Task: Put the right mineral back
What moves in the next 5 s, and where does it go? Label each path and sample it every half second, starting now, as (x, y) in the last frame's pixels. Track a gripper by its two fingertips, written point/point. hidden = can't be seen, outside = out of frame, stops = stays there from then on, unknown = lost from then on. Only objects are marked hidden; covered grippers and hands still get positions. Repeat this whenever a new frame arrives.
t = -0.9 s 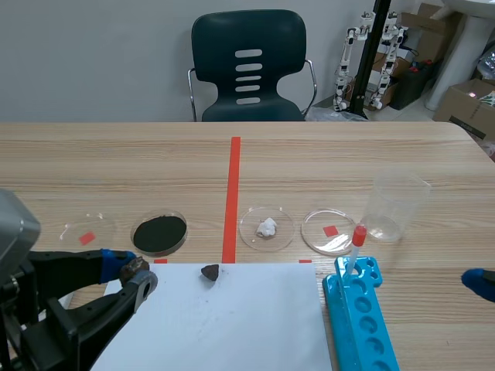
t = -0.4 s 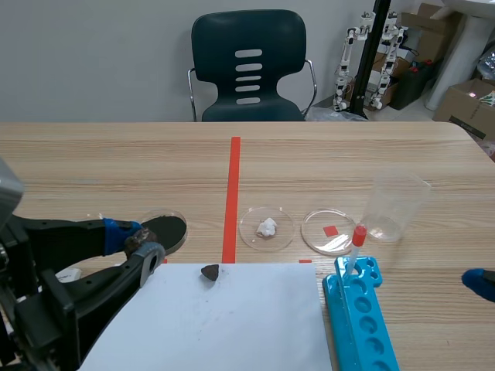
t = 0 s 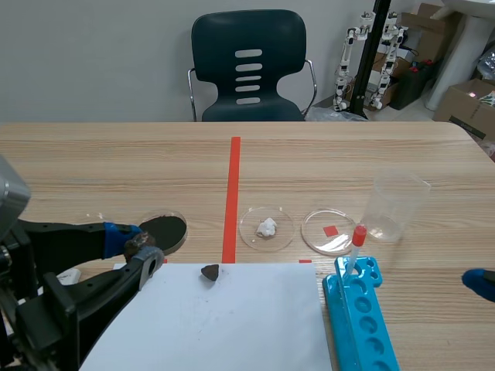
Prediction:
brown rough mineral: (139, 245) (162, 242) hidden hidden hidden hidden hidden hidden hidden hidden hidden
robot's left gripper: (125, 261)/(134, 269) (150, 251)/(158, 259) (212, 301)/(219, 308) (243, 290)/(251, 294) (262, 287)/(270, 291) (266, 292)/(274, 295) (258, 289)/(281, 299) (243, 281)/(291, 299) (243, 274)/(293, 292) (243, 269)/(294, 287) (242, 269)/(294, 287)

